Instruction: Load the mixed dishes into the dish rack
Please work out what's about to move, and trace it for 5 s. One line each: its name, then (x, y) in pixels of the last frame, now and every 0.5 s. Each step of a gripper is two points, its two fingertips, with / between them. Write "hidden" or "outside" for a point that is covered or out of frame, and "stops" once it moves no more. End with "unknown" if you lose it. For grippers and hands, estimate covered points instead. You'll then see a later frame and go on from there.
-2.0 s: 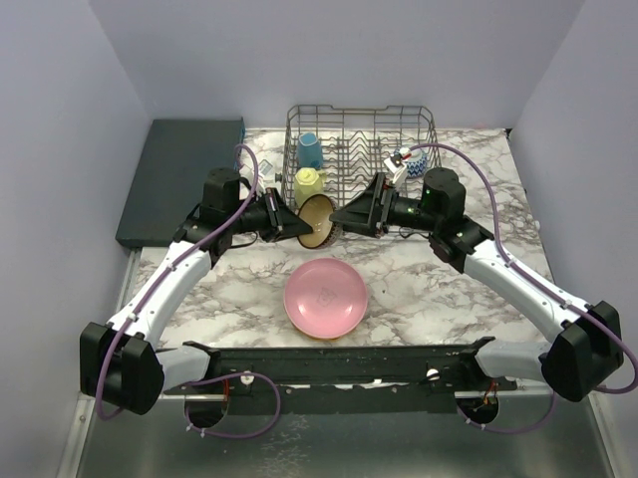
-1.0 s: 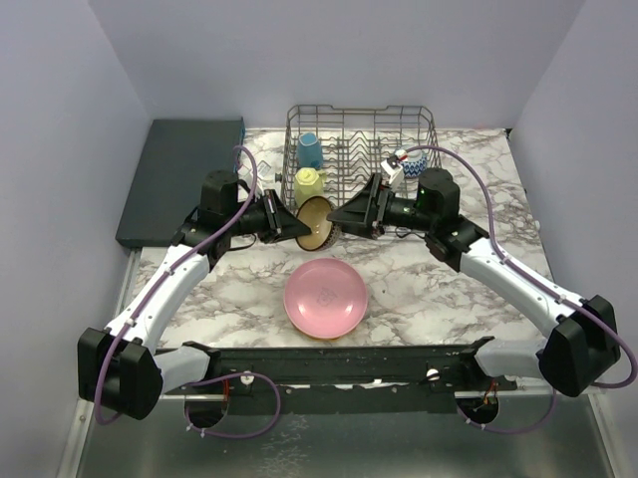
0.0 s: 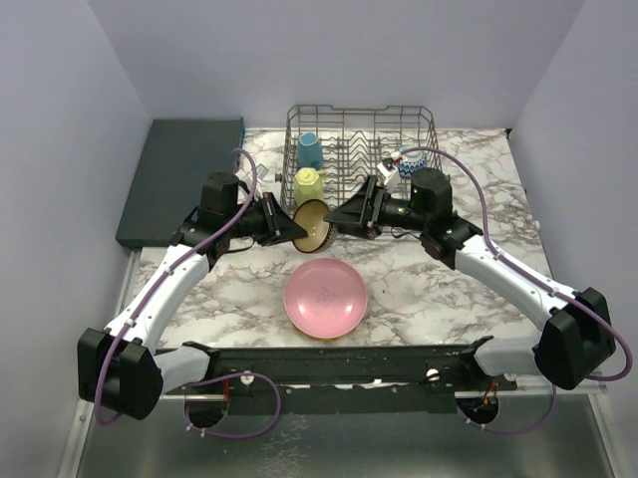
dark brown bowl: (315, 227) (315, 227) (320, 226) (344, 208) (383, 187) (403, 182) (411, 182) (414, 189) (417, 192) (416, 194) (418, 198)
robot's left gripper: (305, 233)/(307, 232) (305, 233)/(306, 232) (300, 235)/(308, 231) (292, 233)/(305, 228) (284, 238)/(298, 234) (280, 244)/(295, 241) (278, 252)/(292, 250) (275, 259)/(289, 256) stops
robot's right gripper: (325, 219)/(333, 228) (325, 219)/(333, 227) (329, 217)/(340, 225) (349, 200)/(364, 208) (379, 181)/(399, 186) (392, 177)/(416, 179) (398, 174)/(423, 173) (401, 182)/(424, 178) (403, 186)/(426, 180) (402, 188)/(424, 181) (404, 193)/(425, 185)

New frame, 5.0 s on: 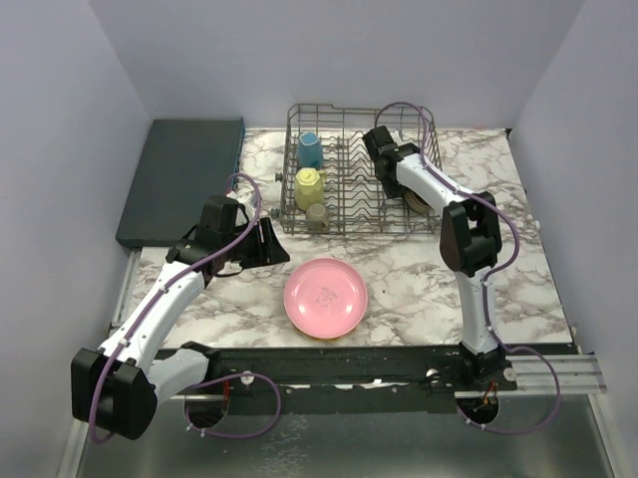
robot's left gripper: (274, 259)/(289, 257) (274, 259)/(289, 257) (274, 258)/(289, 256) (274, 258)/(289, 256) (274, 258)/(289, 256) (274, 259)/(289, 256) (273, 259)/(290, 256) (273, 260)/(290, 257) (273, 259)/(292, 255) (284, 243)/(292, 240) (290, 237)/(296, 234)
robot's right gripper: (404, 193)/(425, 185) (404, 194)/(424, 185) (403, 192)/(423, 184) (402, 193)/(424, 184) (398, 193)/(424, 183) (395, 194)/(422, 185) (392, 180)/(421, 173) (388, 181)/(419, 176) (397, 196)/(422, 193) (415, 197)/(429, 196) (444, 194)/(455, 196)

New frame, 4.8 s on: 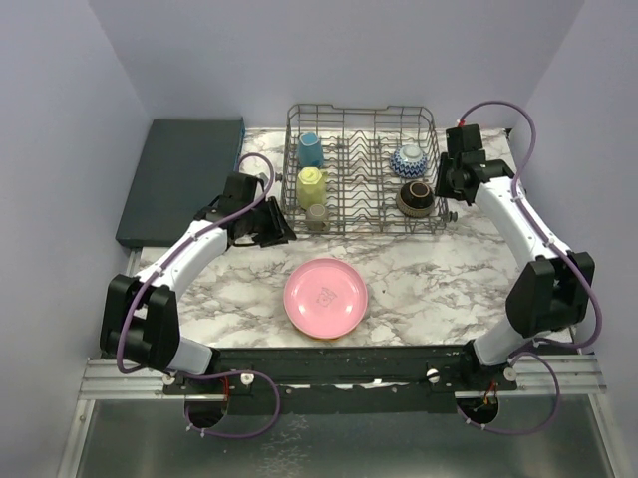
dark brown bowl: (415, 199) (415, 199) (415, 199) (415, 199) (415, 199) (409, 208) (402, 220) (390, 231) (375, 239) (369, 241) (367, 242)
wire dish rack: (362, 173) (362, 173) (362, 173) (362, 173) (362, 173) (360, 177) (358, 182) (353, 187) (344, 190) stops
yellow-green mug: (311, 187) (311, 187) (311, 187) (311, 187) (311, 187) (307, 187) (302, 186) (295, 183) (288, 179) stops
small grey cup: (316, 217) (316, 217) (316, 217) (316, 217) (316, 217) (309, 216) (300, 216) (288, 212) (277, 207) stops
blue and white patterned bowl: (410, 161) (410, 161) (410, 161) (410, 161) (410, 161) (410, 170) (410, 181) (406, 193) (399, 203) (395, 207) (395, 207)
robot's left gripper: (288, 239)/(295, 236) (292, 234)/(297, 231) (293, 232)/(298, 230) (294, 232)/(298, 230) (294, 233)/(298, 230) (294, 233)/(298, 231) (291, 239)/(295, 237) (286, 254)/(293, 250) (283, 261)/(293, 255) (281, 270)/(291, 262) (276, 278)/(289, 267)
robot's right gripper: (440, 192)/(451, 194) (445, 187)/(453, 189) (442, 191)/(450, 193) (444, 194)/(451, 196) (447, 200)/(447, 200) (443, 206)/(443, 206) (432, 223)/(432, 223) (412, 242)/(412, 242) (388, 253)/(388, 253) (381, 255)/(381, 255) (372, 245)/(387, 248)

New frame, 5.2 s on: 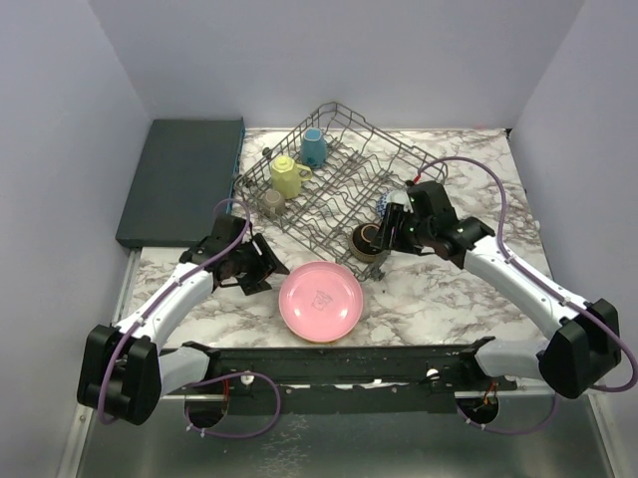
pink plate: (321, 302) (325, 304) (319, 294) (329, 299) (342, 307) (354, 315) (365, 322) (358, 313) (350, 311) stops
orange plate: (321, 303) (321, 303) (321, 303) (330, 305) (339, 307) (344, 309) (349, 311) stops
robot's left gripper: (271, 284)/(288, 270) (275, 296)/(294, 282) (285, 303)/(306, 293) (292, 306)/(312, 297) (307, 317)/(325, 310) (311, 318)/(329, 312) (309, 318)/(328, 310) (298, 315)/(318, 307) (290, 307)/(312, 299) (299, 307)/(313, 303) (308, 307)/(315, 306)
robot's right gripper: (372, 242)/(389, 245) (374, 248)/(392, 250) (376, 252)/(393, 254) (376, 258)/(394, 259) (377, 259)/(394, 261) (383, 265)/(400, 268) (386, 271)/(404, 275) (388, 275)/(406, 279) (390, 277)/(408, 281) (391, 282)/(408, 287) (391, 285)/(408, 289)

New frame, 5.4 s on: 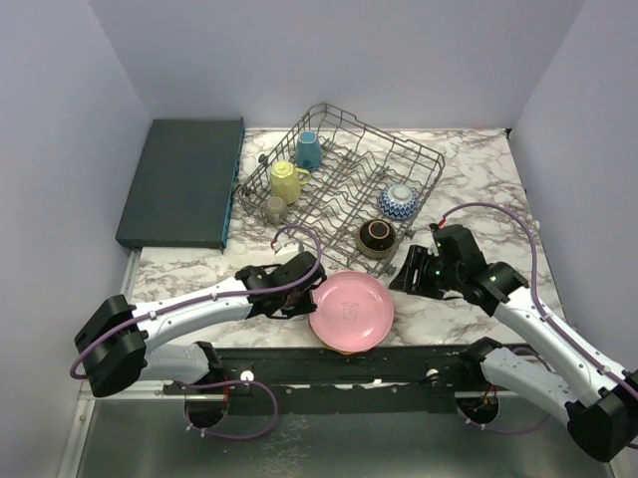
pink plate: (351, 311) (350, 307) (337, 296) (308, 289) (281, 277) (265, 261) (265, 268) (264, 275) stops
orange plate: (351, 313) (350, 310) (337, 300) (308, 293) (281, 280) (265, 263) hidden hidden hidden hidden hidden
robot's left gripper: (309, 308)/(314, 307) (310, 308)/(311, 308) (297, 294)/(298, 294) (264, 297)/(266, 297) (237, 292)/(238, 291) (229, 281)/(230, 280) (232, 297)/(233, 296) (232, 302)/(244, 290) (238, 282)/(254, 268) (265, 247)/(282, 235) (284, 233)/(301, 221)
robot's right gripper: (391, 285)/(408, 290) (391, 286)/(408, 290) (391, 286)/(408, 290) (391, 285)/(407, 289) (390, 282)/(406, 285) (387, 280)/(403, 282) (385, 280)/(400, 281) (384, 280)/(401, 282) (387, 261)/(407, 262) (396, 238)/(418, 239) (400, 246)/(422, 247)

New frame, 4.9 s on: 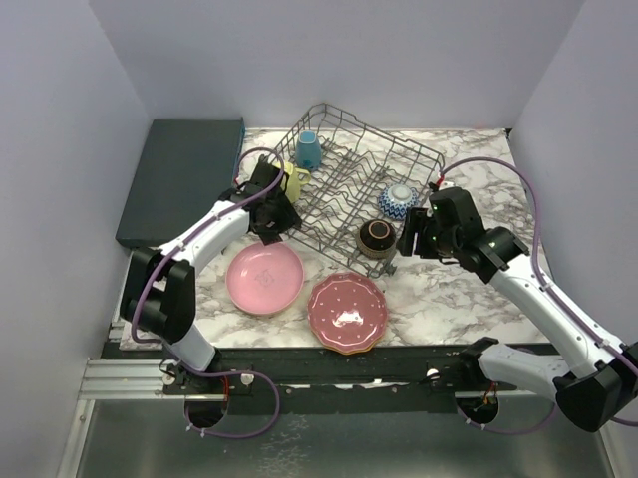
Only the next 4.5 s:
dark brown bowl: (377, 237) (376, 238) (374, 241) (375, 246) (376, 249) (366, 246) (355, 244) (349, 244) (342, 243) (339, 243)
wire dish rack: (342, 188) (343, 188) (349, 189) (364, 191) (387, 192) (387, 191) (380, 191) (369, 191) (357, 191) (350, 191)
blue mug: (308, 150) (309, 150) (318, 147) (338, 145) (376, 145) (390, 145) (386, 145) (372, 144) (356, 142) (345, 140)
yellow-green mug: (286, 181) (287, 181) (293, 177) (308, 170) (337, 160) (347, 153) (343, 152) (329, 152) (315, 153) (305, 154)
small grey cup: hidden hidden hidden hidden (318, 174) (321, 168) (317, 166) (305, 167) (291, 170) (283, 172)
blue and white patterned bowl: (398, 201) (398, 202) (401, 207) (410, 216) (421, 230) (416, 236) (406, 238) (398, 234) (390, 230) (386, 227)
robot's left gripper: (281, 237)/(298, 225) (295, 232)/(300, 228) (296, 226)/(297, 225) (299, 218)/(300, 218) (313, 200)/(314, 199) (310, 185)/(311, 185) (305, 183)/(306, 182) (281, 181)/(282, 181) (278, 186)/(278, 185) (275, 190)/(276, 190)
robot's right gripper: (399, 244)/(421, 245) (401, 248)/(423, 250) (399, 259)/(420, 261) (398, 266)/(419, 269) (399, 270)/(419, 274) (400, 272)/(420, 277) (395, 272)/(415, 277) (388, 272)/(407, 276) (392, 254)/(403, 257) (397, 240)/(404, 241)

